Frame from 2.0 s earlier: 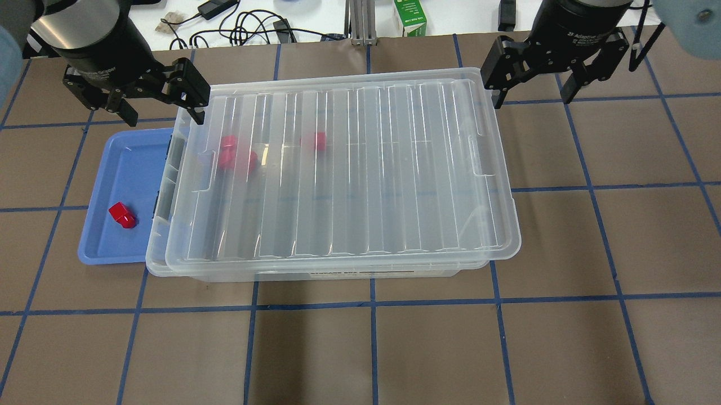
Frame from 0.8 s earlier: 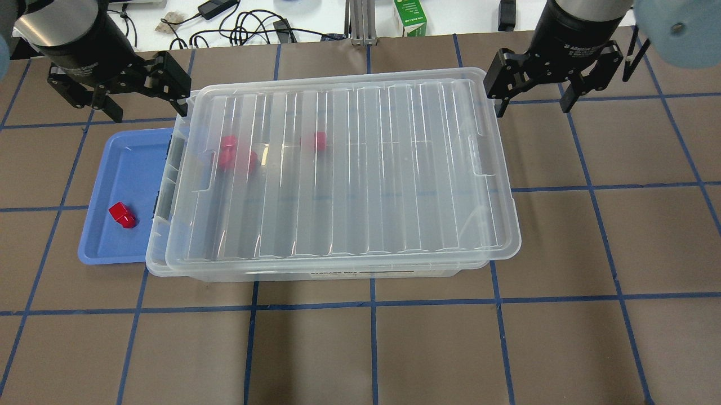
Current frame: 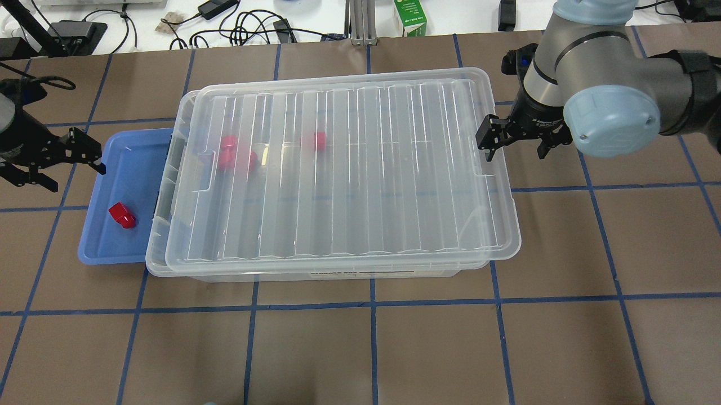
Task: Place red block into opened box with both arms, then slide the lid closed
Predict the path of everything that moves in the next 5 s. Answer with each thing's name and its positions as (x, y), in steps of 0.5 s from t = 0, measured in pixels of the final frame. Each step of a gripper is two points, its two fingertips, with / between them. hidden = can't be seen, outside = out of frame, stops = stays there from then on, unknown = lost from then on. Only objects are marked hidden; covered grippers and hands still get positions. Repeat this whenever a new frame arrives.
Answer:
clear plastic lid: (341, 169) (370, 168) (400, 166) (425, 165) (438, 165) stops
red block: (122, 215) (122, 215) (122, 215) (122, 215) (116, 195) (120, 157) (198, 164) (228, 200) (242, 216) stops
robot's left gripper: (59, 188)/(103, 172) (86, 215)/(125, 197) (103, 220)/(139, 202) (114, 223)/(142, 210) (113, 209)/(127, 203) (110, 153)/(128, 148) (194, 167)/(211, 166) (226, 206)/(241, 205) (237, 217)/(252, 216) (230, 216)/(257, 216) (208, 182)/(250, 181)
robot's right gripper: (491, 156)/(538, 154) (519, 151)/(567, 150) (564, 145)/(613, 147) (578, 146)/(628, 145) (595, 147)/(645, 145) (597, 128)/(648, 129) (629, 93)/(690, 96) (558, 103)/(623, 109) (490, 92)/(553, 95) (492, 97)/(555, 100) (492, 98)/(556, 100)

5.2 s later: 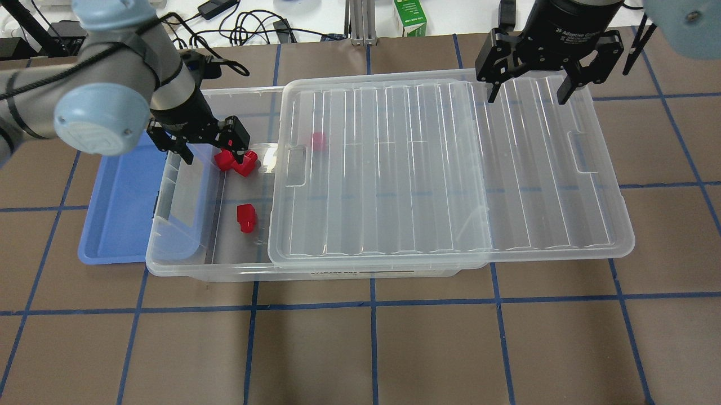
clear plastic lid: (443, 165) (443, 165) (443, 165) (443, 165) (443, 165) (422, 166) (378, 168) (348, 169) stops
robot's left gripper: (193, 160)/(239, 159) (158, 128)/(213, 127) (159, 131)/(215, 130) (158, 132)/(215, 130) (154, 129)/(212, 127) (147, 126)/(205, 124) stops
robot's right gripper: (493, 97)/(557, 99) (521, 91)/(585, 92) (654, 100)/(715, 97) (635, 143)/(686, 141) (619, 156)/(668, 155) (597, 156)/(645, 154) (546, 154)/(594, 154) (513, 150)/(561, 152) (512, 125)/(562, 126) (495, 83)/(556, 86) (483, 93)/(546, 97)

